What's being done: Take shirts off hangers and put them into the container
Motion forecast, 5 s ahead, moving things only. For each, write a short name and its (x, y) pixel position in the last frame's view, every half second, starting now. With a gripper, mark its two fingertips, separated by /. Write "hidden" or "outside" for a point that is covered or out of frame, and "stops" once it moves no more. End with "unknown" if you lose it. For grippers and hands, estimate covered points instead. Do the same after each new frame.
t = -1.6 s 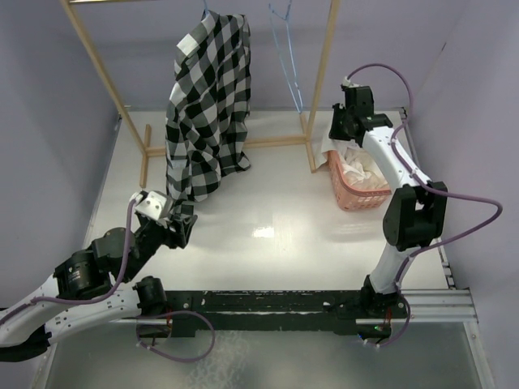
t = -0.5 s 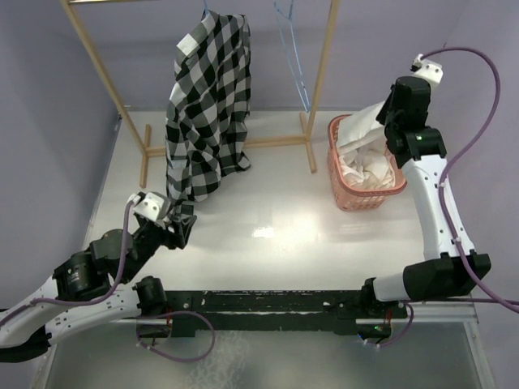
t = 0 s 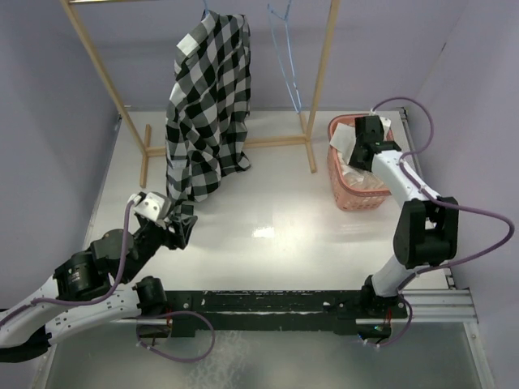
black-and-white checkered shirt: (208, 113) (208, 113) (208, 113) (208, 113) (208, 113) (208, 113) (209, 113) (214, 121) (215, 125) (218, 130) (219, 131)
robot's left gripper: (176, 204)/(197, 215) (179, 205)/(200, 216) (158, 193)/(180, 199) (131, 146)/(158, 143) (184, 88)/(213, 91) (113, 55)/(135, 52) (161, 141)/(176, 137) (192, 140)/(206, 140) (204, 147)/(217, 148) (223, 156)/(236, 158) (224, 159)/(237, 161)
robot's right gripper: (359, 162)/(366, 164) (373, 133)/(387, 139) (292, 92)/(306, 87) (232, 115)/(245, 106) (277, 110)/(293, 103) (278, 111)/(294, 104) (264, 111)/(282, 101) (229, 101)/(254, 88) (219, 94)/(244, 82) (212, 97)/(234, 87) (215, 96)/(230, 89)

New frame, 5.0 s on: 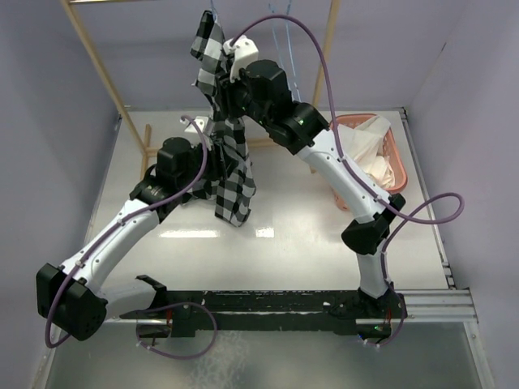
black-and-white checkered shirt: (219, 131) (224, 124) (236, 118) (258, 130) (272, 166) (277, 193) (281, 212) stops
blue wire hanger: (219, 46) (224, 45) (233, 42) (245, 54) (249, 101) (254, 135) (258, 159) (258, 157) (256, 153) (265, 155) (285, 160)
robot's left gripper: (224, 159)/(237, 161) (221, 158)/(235, 161) (218, 158)/(233, 162) (207, 156)/(225, 162) (188, 149)/(208, 158) (208, 160)/(224, 171) (207, 154)/(224, 166) (218, 140)/(232, 150) (230, 146)/(230, 146) (214, 140)/(214, 140) (244, 153)/(244, 153)
robot's right gripper: (218, 96)/(230, 91) (235, 87)/(235, 87) (247, 74)/(247, 74) (269, 74)/(269, 74) (299, 158)/(299, 158) (295, 193)/(295, 193) (301, 200)/(301, 200) (299, 201)/(299, 201) (298, 198)/(298, 198) (334, 196)/(346, 186) (318, 182)/(330, 175)

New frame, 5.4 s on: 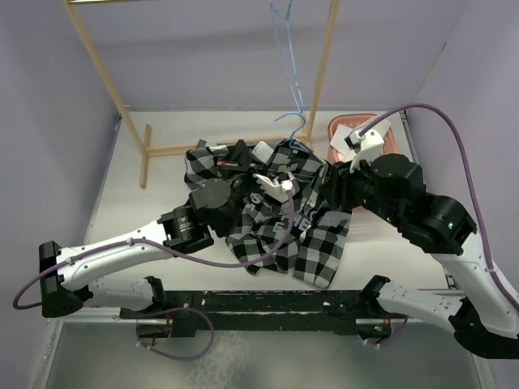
black-and-white checkered shirt: (273, 209) (279, 210) (285, 210) (274, 208) (256, 207) (242, 206) (247, 209) (231, 189) (196, 159) (212, 184) (236, 192)
blue wire hanger: (294, 160) (296, 165) (299, 171) (291, 169) (275, 165) (273, 165) (271, 170) (212, 145) (135, 106) (210, 135) (257, 143)
robot's left gripper: (244, 142)/(244, 142) (248, 144)/(248, 144) (246, 151)/(246, 151) (230, 150)/(230, 150) (209, 138)/(209, 138) (205, 133)/(205, 133) (198, 140)/(198, 140) (189, 138)/(189, 138) (69, 119)/(69, 119) (166, 150)/(166, 150) (203, 147)/(203, 147)
robot's right gripper: (320, 185)/(334, 180) (317, 186)/(323, 184) (366, 170)/(366, 170) (365, 169)/(365, 169) (344, 178)/(344, 178) (339, 180)/(339, 180) (340, 185)/(340, 185) (347, 189)/(350, 188) (339, 225)/(352, 216) (322, 199)/(334, 187) (295, 195)/(306, 184)

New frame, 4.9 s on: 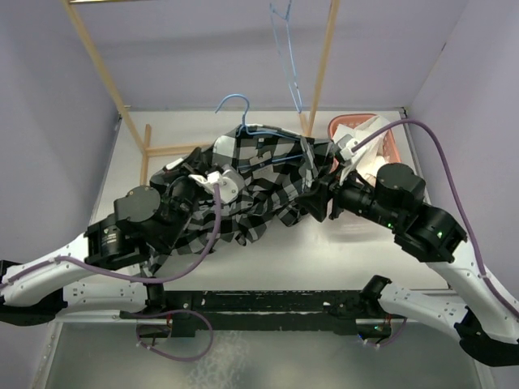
black-and-white checkered shirt: (235, 193) (238, 189) (240, 191) (247, 204) (254, 218) (256, 241) (257, 245) (259, 245) (259, 245) (261, 243) (257, 237)
blue wire hanger: (258, 144) (255, 136) (253, 139) (243, 166) (233, 192) (269, 204) (281, 214) (288, 215) (289, 212) (303, 212) (318, 193)
robot's left gripper: (201, 148)/(201, 148) (199, 143)/(199, 143) (198, 144)/(198, 144) (191, 160)/(191, 160) (176, 184)/(176, 184) (214, 192)/(214, 192) (226, 195)/(226, 195) (232, 196)/(232, 196) (233, 195)/(233, 195) (230, 185)/(238, 195) (200, 181)/(211, 191)
robot's right gripper: (296, 196)/(307, 185) (299, 188)/(311, 179) (299, 177)/(300, 177) (369, 157)/(369, 157) (352, 165)/(355, 163) (347, 192)/(360, 181) (309, 215)/(315, 207) (314, 219)/(320, 209) (306, 219)/(309, 214) (317, 215)/(317, 215) (343, 203)/(343, 203)

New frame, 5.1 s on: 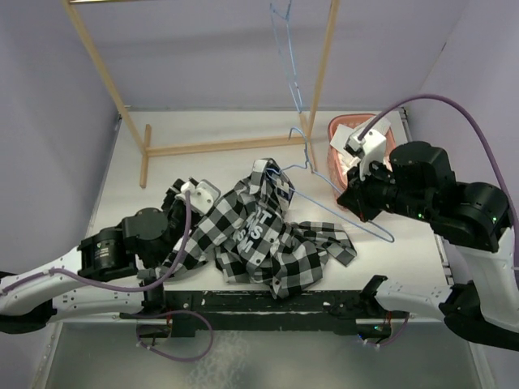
blue wire hanger: (322, 187) (296, 152) (276, 111) (278, 77) (266, 59) (264, 53) (254, 54) (256, 52) (254, 47) (253, 42) (250, 40)
robot's left gripper: (195, 180)/(207, 189) (184, 192)/(197, 200) (183, 197)/(196, 204) (191, 201)/(202, 207) stops
robot's right gripper: (340, 197)/(340, 197) (313, 149)/(313, 149) (298, 127)/(298, 127) (278, 76)/(278, 76) (268, 65)/(268, 65) (263, 49)/(263, 49) (254, 61)/(254, 61) (267, 51)/(267, 51) (252, 54)/(252, 54) (255, 56)/(255, 56) (250, 47)/(250, 47)

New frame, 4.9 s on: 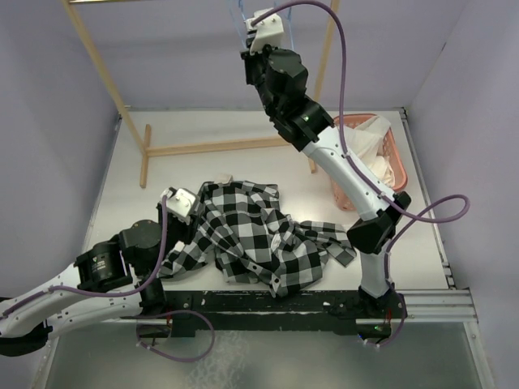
black-and-white checkered shirt: (254, 239) (254, 239) (254, 239) (254, 239) (252, 239) (252, 239) (252, 239) (255, 241) (256, 240) (277, 231) (344, 183)
blue wire hanger: (252, 39) (243, 44) stops
robot's left gripper: (194, 203)/(204, 209) (193, 203)/(204, 209) (195, 204)/(208, 206) (196, 206)/(202, 204) (203, 216)/(211, 211) (231, 214)/(238, 211) (245, 215)/(251, 214) (254, 215)/(260, 214) (252, 218)/(258, 217) (241, 193)/(251, 193) (202, 179)/(215, 181)
robot's right gripper: (252, 47)/(252, 47) (250, 76)/(270, 70) (316, 158)/(336, 152) (303, 230)/(323, 227) (294, 244)/(318, 244) (272, 241)/(292, 239) (255, 234)/(274, 231) (238, 253)/(257, 243) (249, 247)/(249, 247) (292, 218)/(292, 218) (365, 123)/(365, 123)

